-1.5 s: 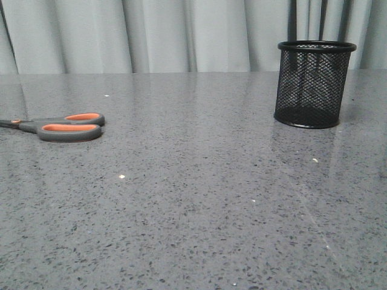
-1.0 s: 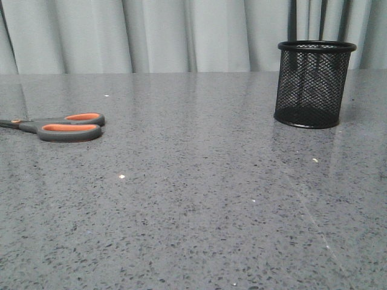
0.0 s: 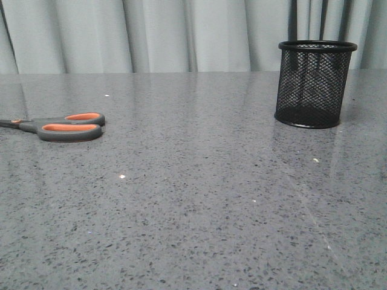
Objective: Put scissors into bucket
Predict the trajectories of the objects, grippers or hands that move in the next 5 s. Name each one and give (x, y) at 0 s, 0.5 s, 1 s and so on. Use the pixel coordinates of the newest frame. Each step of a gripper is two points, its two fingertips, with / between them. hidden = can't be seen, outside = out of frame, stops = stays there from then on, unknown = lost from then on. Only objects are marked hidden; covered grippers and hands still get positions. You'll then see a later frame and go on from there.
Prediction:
robot's left gripper: outside outside outside (2, 76)/outside (29, 95)/(10, 113) (30, 118)/(8, 135) (40, 120)/(20, 134) (34, 122)/(21, 131) (54, 10)/(48, 21) outside outside

